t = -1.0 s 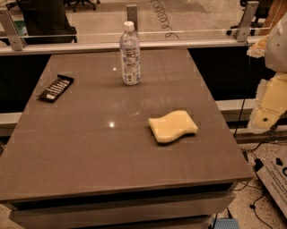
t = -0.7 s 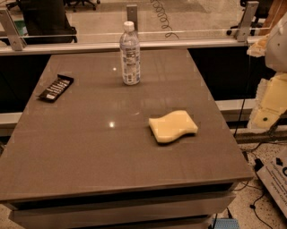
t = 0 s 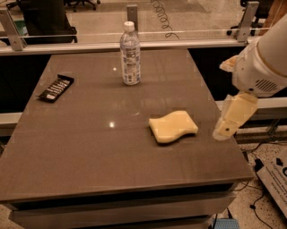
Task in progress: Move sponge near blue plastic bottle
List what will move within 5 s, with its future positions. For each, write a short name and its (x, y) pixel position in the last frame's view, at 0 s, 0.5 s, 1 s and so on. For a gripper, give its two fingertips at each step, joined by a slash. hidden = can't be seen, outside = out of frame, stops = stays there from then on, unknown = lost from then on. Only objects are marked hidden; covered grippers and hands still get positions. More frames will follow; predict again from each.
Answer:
clear plastic water bottle: (130, 55) (130, 55) (130, 55) (130, 55) (130, 55) (130, 55) (130, 55) (130, 55) (130, 55) (130, 55) (124, 59)
white gripper with yellow fingers: (219, 136)/(222, 67) (191, 121)/(197, 61) (170, 104)/(181, 55) (160, 93)/(174, 50) (160, 89)/(176, 47) (159, 81)/(176, 43) (155, 71)/(173, 35) (148, 63)/(161, 30) (137, 59)/(148, 28) (127, 55)/(135, 24) (120, 58)/(122, 27)

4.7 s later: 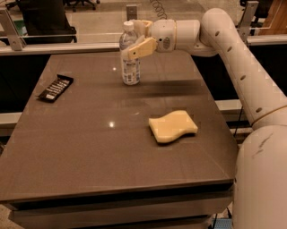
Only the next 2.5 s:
clear plastic water bottle: (130, 55) (120, 61) (108, 74) (98, 84) (99, 81) (96, 79)
white gripper with yellow fingers: (124, 55)/(131, 24) (118, 59)/(118, 29) (116, 64)/(113, 34) (121, 68)/(118, 39) (133, 73)/(135, 42) (153, 73)/(159, 39)

